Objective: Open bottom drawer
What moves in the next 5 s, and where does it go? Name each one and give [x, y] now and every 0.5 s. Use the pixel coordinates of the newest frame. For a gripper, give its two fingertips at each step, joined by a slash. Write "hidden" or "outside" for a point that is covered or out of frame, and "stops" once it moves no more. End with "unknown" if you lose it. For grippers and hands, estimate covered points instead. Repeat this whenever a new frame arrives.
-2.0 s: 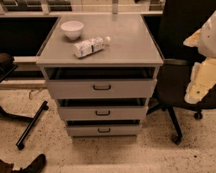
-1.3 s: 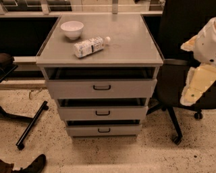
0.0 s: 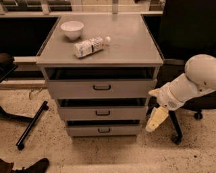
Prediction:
white robot gripper with yellow fingers: [149, 93]/[148, 130] [141, 108]/[139, 140] [135, 119]/[131, 147] [134, 122]/[129, 149] [131, 122]/[126, 148] [127, 121]/[123, 147] [123, 119]/[119, 146] [123, 121]/[119, 146] [117, 127]/[114, 152] [114, 128]/[113, 152] [115, 127]/[115, 150]

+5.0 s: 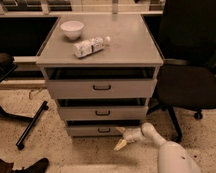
white robot gripper with yellow fingers: [115, 127]/[115, 150] [114, 124]/[113, 148] [112, 120]/[111, 146] [114, 121]/[112, 147] [115, 121]/[112, 146] [115, 120]/[111, 145] [115, 120]/[110, 144] [114, 120]/[110, 145] [114, 121]/[111, 146] stops

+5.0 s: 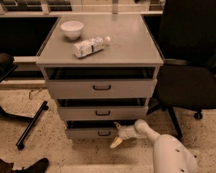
white robot gripper with yellow fingers: [114, 122]/[111, 147] [115, 123]/[111, 149] [117, 125]/[113, 150] [119, 131]/[112, 157] [118, 134]/[111, 160] [117, 131]/[110, 158] [116, 126]/[111, 153] [117, 123]/[111, 149] [118, 121]/[112, 145] [118, 120]/[112, 144] [118, 121]/[113, 146]

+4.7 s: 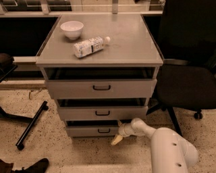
gray drawer with black handle: [104, 127] [103, 129] [103, 131] [104, 132] [104, 133] [104, 134] [104, 135] [104, 135] [104, 137] [104, 138] [104, 141]
white robot gripper with yellow fingers: [118, 120]/[112, 145] [119, 122]/[113, 146] [123, 126]/[115, 150] [127, 129]/[117, 152] [127, 130]/[117, 154] [127, 132]/[117, 156] [128, 133]/[117, 157] [128, 134]/[117, 158] [128, 137]/[118, 161] [129, 139]/[118, 163] [131, 144]/[119, 167]

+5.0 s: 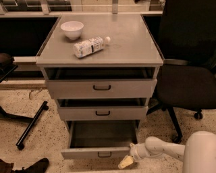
gray drawer with black handle: [104, 141] [104, 141] [104, 142] [104, 144] [104, 145] [104, 145] [104, 145] [104, 145] [104, 145] [104, 146] [104, 148]
white robot gripper with yellow fingers: [131, 144]/[119, 167] [131, 144]/[119, 168] [131, 145]/[119, 170] [132, 149]/[120, 172] [133, 153]/[121, 172] [132, 152]/[120, 172] [127, 146]/[115, 171] [121, 141]/[112, 167] [122, 143]/[113, 168] [125, 148]/[115, 170] [129, 154]/[118, 172]

